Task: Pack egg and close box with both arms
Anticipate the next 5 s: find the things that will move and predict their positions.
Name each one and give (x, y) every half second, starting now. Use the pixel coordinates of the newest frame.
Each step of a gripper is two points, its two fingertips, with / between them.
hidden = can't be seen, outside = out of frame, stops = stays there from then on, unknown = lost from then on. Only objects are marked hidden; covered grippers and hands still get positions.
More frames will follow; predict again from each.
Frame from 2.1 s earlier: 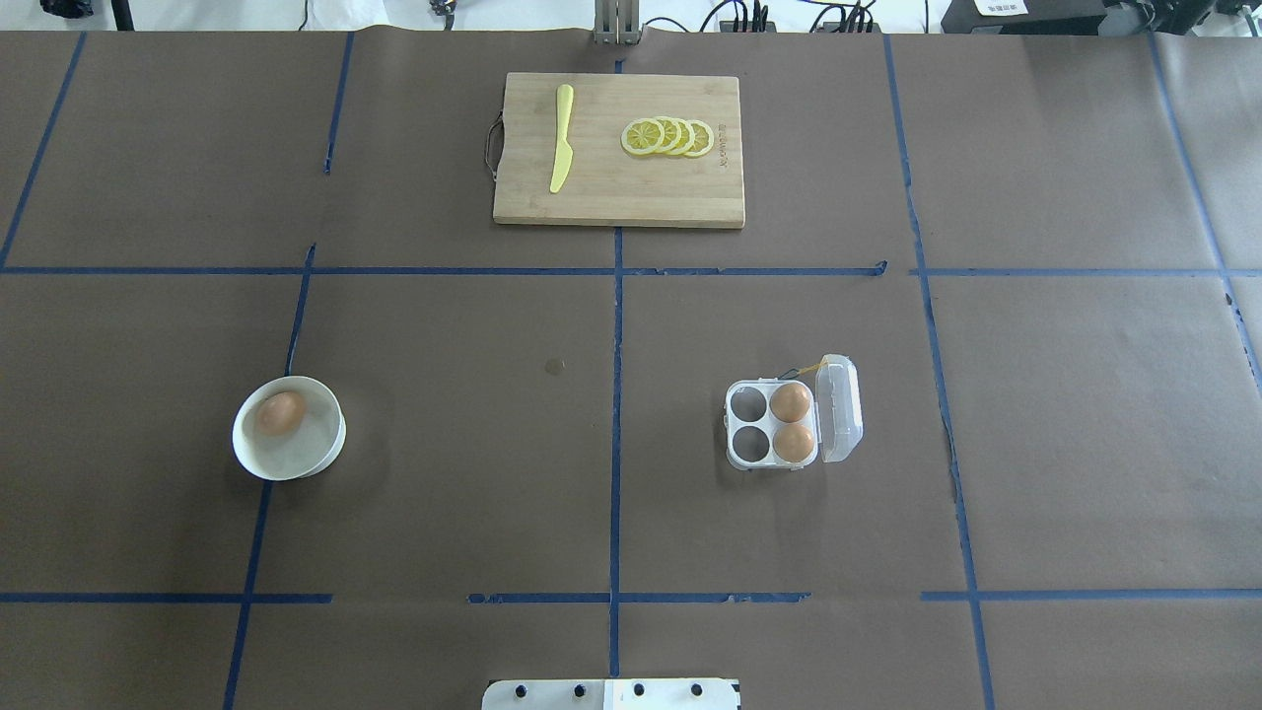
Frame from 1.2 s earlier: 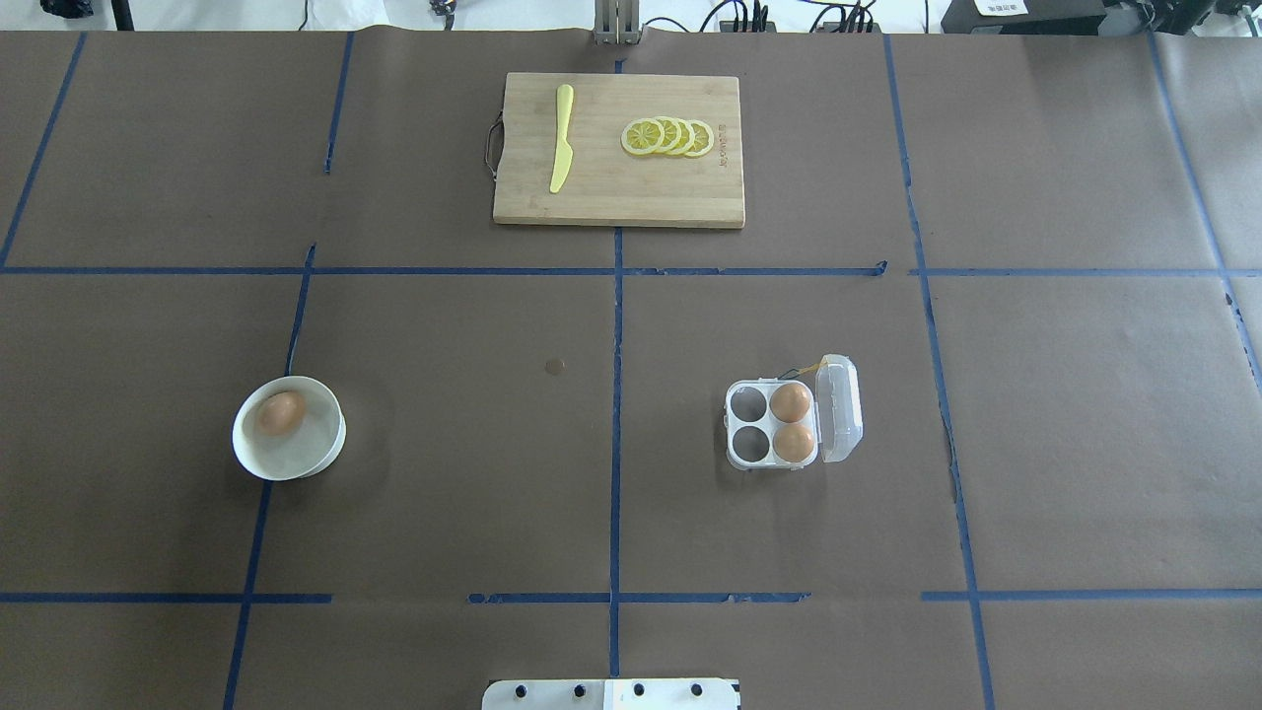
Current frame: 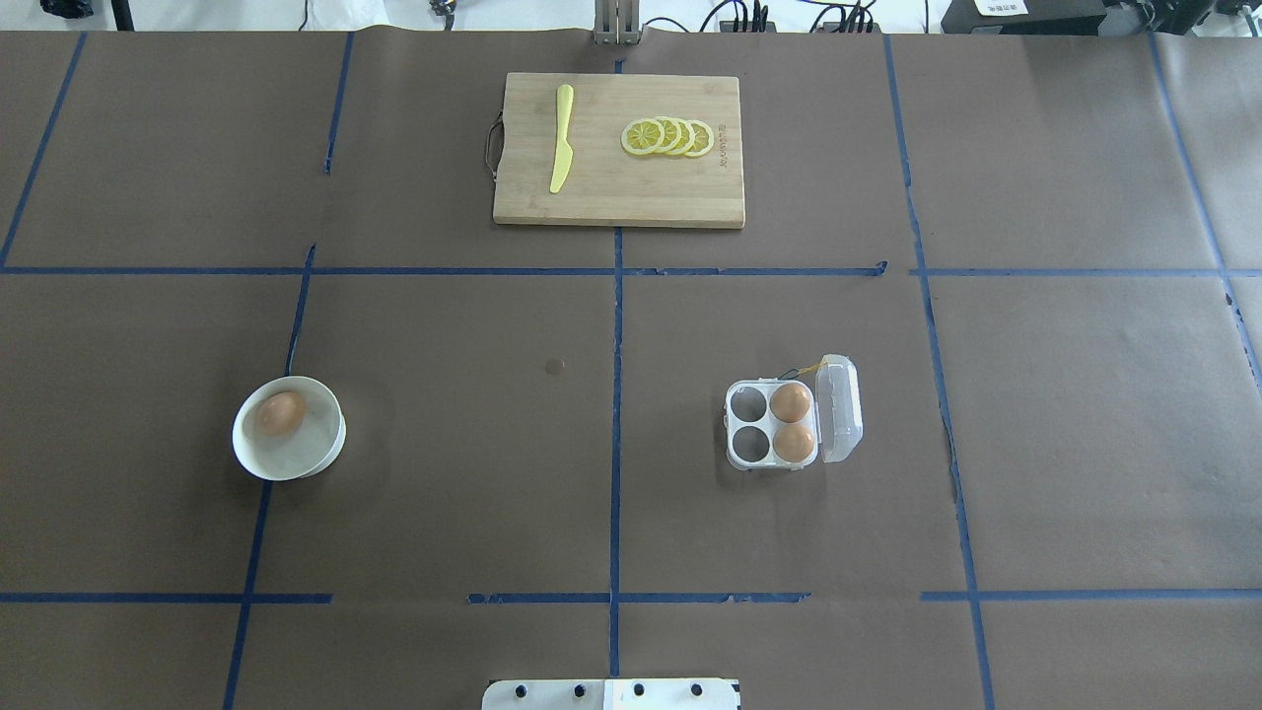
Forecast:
brown egg: (280, 412) (280, 412) (280, 412) (280, 412) (280, 412) (281, 412) (281, 411) (288, 411) (300, 412) (307, 414) (313, 416)
robot's left gripper: outside outside/(25, 206) (151, 240)/(183, 290) (247, 310)/(281, 349) (262, 362)/(296, 403) (265, 385)/(295, 421) (268, 393)/(297, 429) (272, 400)/(301, 436) (283, 408)/(311, 445) (294, 410)/(323, 447) (307, 407)/(335, 441)

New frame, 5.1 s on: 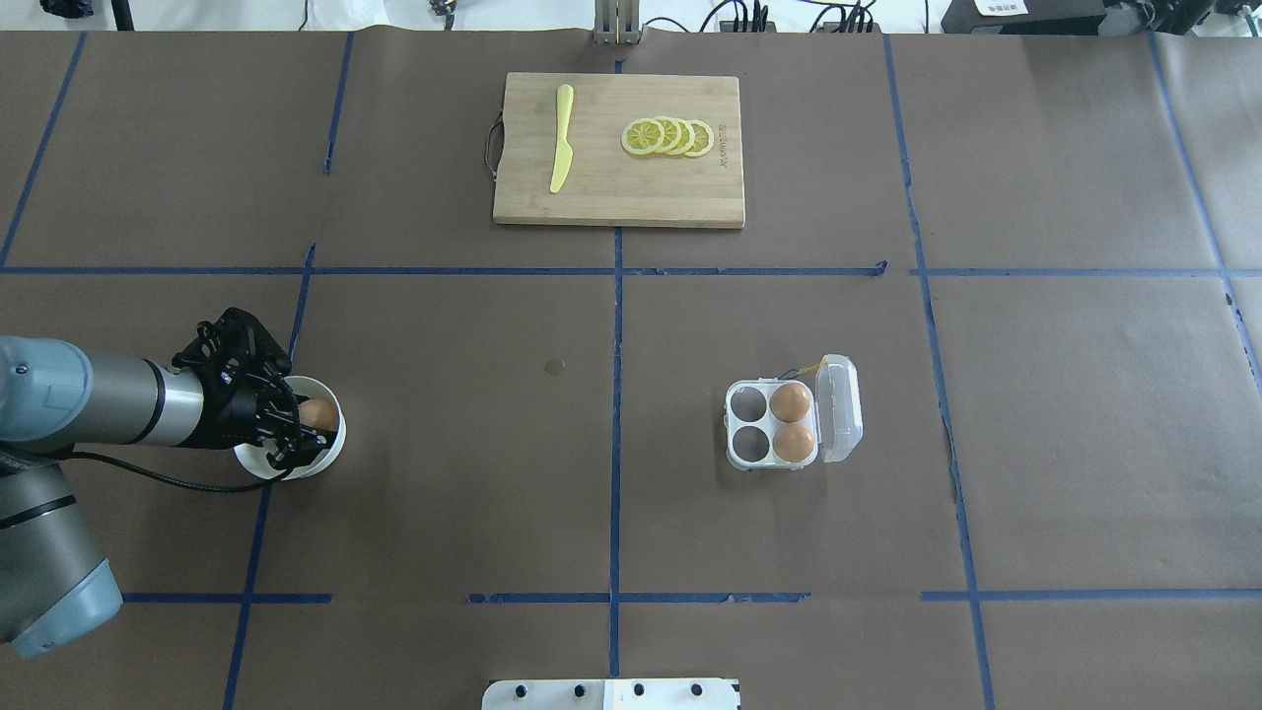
brown egg: (313, 416) (313, 416) (306, 407) (316, 367) (409, 327) (545, 348) (671, 374) (738, 403) (764, 408) (760, 426) (751, 444)
robot's left gripper: (308, 407)/(335, 441) (312, 411)/(333, 437) (303, 404)/(321, 432) (313, 352)/(328, 386) (411, 302)/(425, 340) (554, 298)/(568, 337) (674, 361)/(690, 399) (745, 389)/(763, 426) (761, 390)/(780, 426) (762, 393)/(784, 435) (759, 393)/(786, 443)

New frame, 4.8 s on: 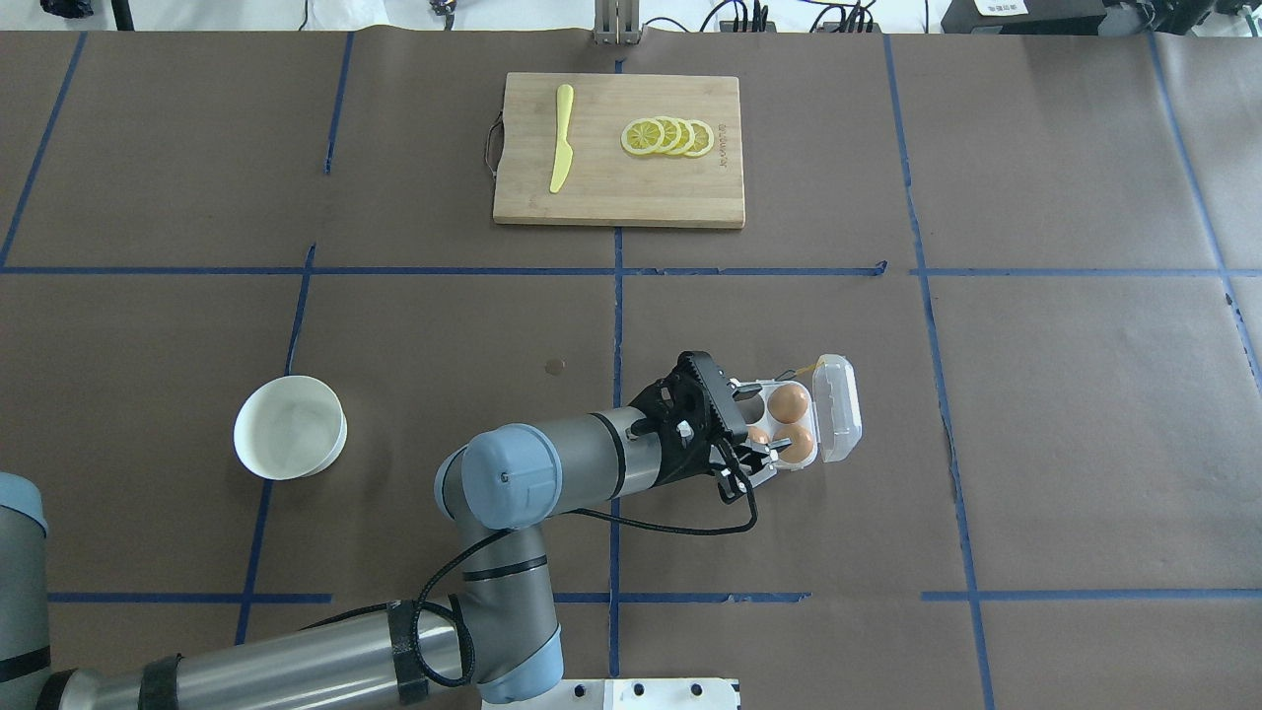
robot's left gripper: (760, 393)/(786, 442) (759, 389)/(787, 443) (748, 353)/(793, 422) (644, 294)/(694, 359) (443, 182)/(491, 248) (161, 80)/(212, 150) outside outside outside outside outside

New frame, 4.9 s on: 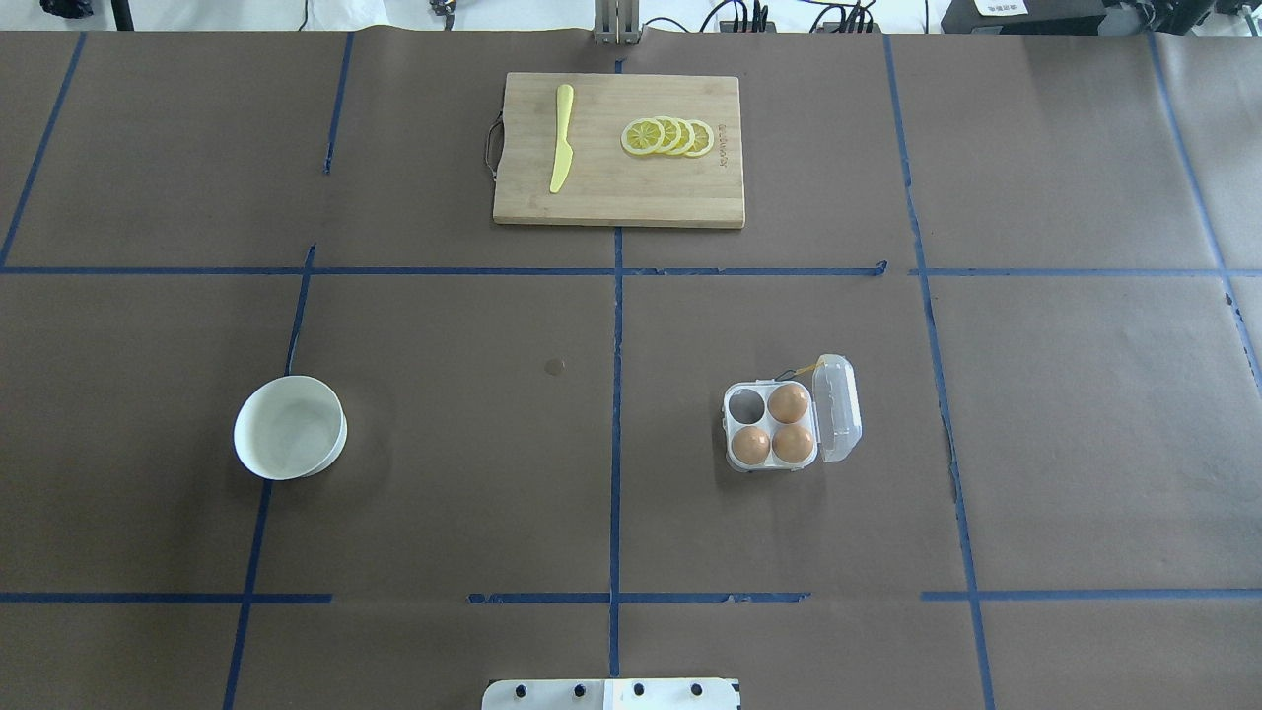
robot's right gripper: outside outside (1219, 284)/(1226, 283) (1058, 329)/(1058, 329) (900, 370)/(900, 370) (772, 394)/(772, 394) (750, 385)/(750, 385) (824, 362)/(824, 362) (1003, 340)/(1003, 340) (1233, 323)/(1237, 322) outside

